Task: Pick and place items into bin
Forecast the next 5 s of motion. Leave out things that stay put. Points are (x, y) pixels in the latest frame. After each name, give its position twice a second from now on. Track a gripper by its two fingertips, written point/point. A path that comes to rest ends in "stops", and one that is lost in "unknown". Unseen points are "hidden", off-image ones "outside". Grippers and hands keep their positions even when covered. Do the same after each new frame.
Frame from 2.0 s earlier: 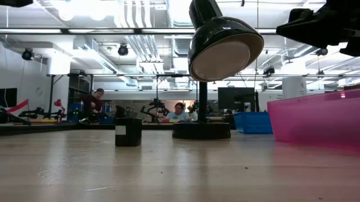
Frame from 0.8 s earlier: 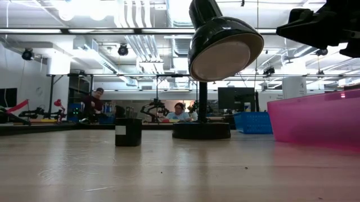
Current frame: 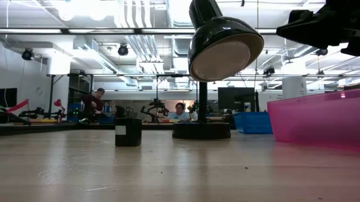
white coiled cable: hidden hidden hidden hidden hidden hidden hidden (109, 15) (132, 11) (154, 7) (172, 9)
robot's left gripper: outside outside outside outside outside outside (82, 1)/(81, 0) outside outside outside outside
robot's right gripper: (278, 33)/(275, 32) (278, 33)/(275, 32) (278, 33)/(275, 32) (278, 33)/(275, 32) (278, 32)/(275, 32) (278, 32)/(275, 32) (288, 19)/(284, 19) outside outside outside outside

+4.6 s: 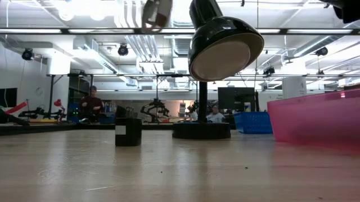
white coiled cable: (159, 7) (175, 10) (192, 13) (200, 13) (210, 13) (222, 15) (233, 16) (284, 44) (315, 67) (322, 84) (314, 87)
robot's left gripper: outside outside (193, 2)/(193, 2) outside outside outside outside outside outside outside outside
robot's right gripper: outside outside outside outside outside outside outside (266, 31)/(266, 31) (299, 57)/(299, 57) (308, 75)/(306, 74) (309, 72)/(304, 70)

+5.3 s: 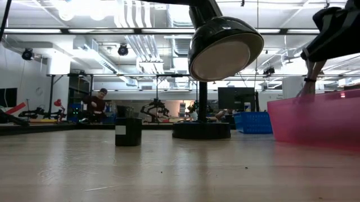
white coiled cable: (309, 84) (316, 91) (324, 93) (327, 106) (326, 128) (324, 132) (323, 135) stops
robot's left gripper: outside outside outside outside (185, 6)/(184, 7) (137, 26)/(127, 21) (18, 39)/outside outside outside outside outside
robot's right gripper: (307, 62)/(301, 61) (315, 76)/(309, 74) (335, 79)/(320, 77) outside/(338, 59) (331, 37)/(312, 39) (300, 42)/(294, 39) (299, 44)/(295, 42) (300, 49)/(295, 47) stops

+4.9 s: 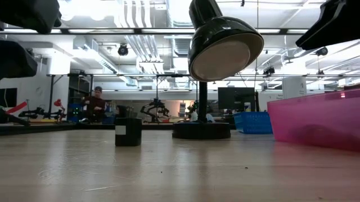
robot's left gripper: outside outside outside (39, 27)/(1, 5) outside outside outside outside outside outside outside
robot's right gripper: (300, 49)/(295, 47) (300, 49)/(295, 47) (300, 49)/(295, 47) (300, 49)/(295, 46) (285, 9)/(278, 0) outside outside outside outside outside outside

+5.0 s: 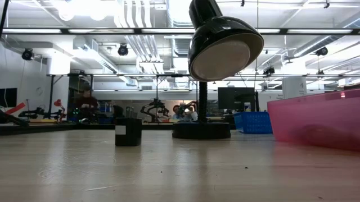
white charger block: hidden hidden hidden hidden hidden hidden hidden hidden hidden (246, 98) (250, 112)
robot's right gripper: outside outside outside outside outside outside outside (236, 38)/(236, 36) (236, 72)/(237, 71) (242, 96)/(242, 95) (245, 113)/(245, 113)

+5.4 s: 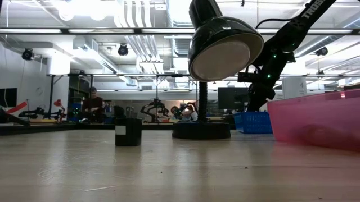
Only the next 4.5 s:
robot's left gripper: outside outside outside outside outside (141, 9)/outside (140, 59)/(134, 55) (142, 72)/(136, 68) (138, 85)/(131, 82) (136, 95)/(127, 92)
robot's right gripper: (245, 116)/(245, 115) (243, 114)/(243, 113) (235, 84)/(235, 84) (246, 41)/(242, 44) (273, 22)/(265, 26) stops

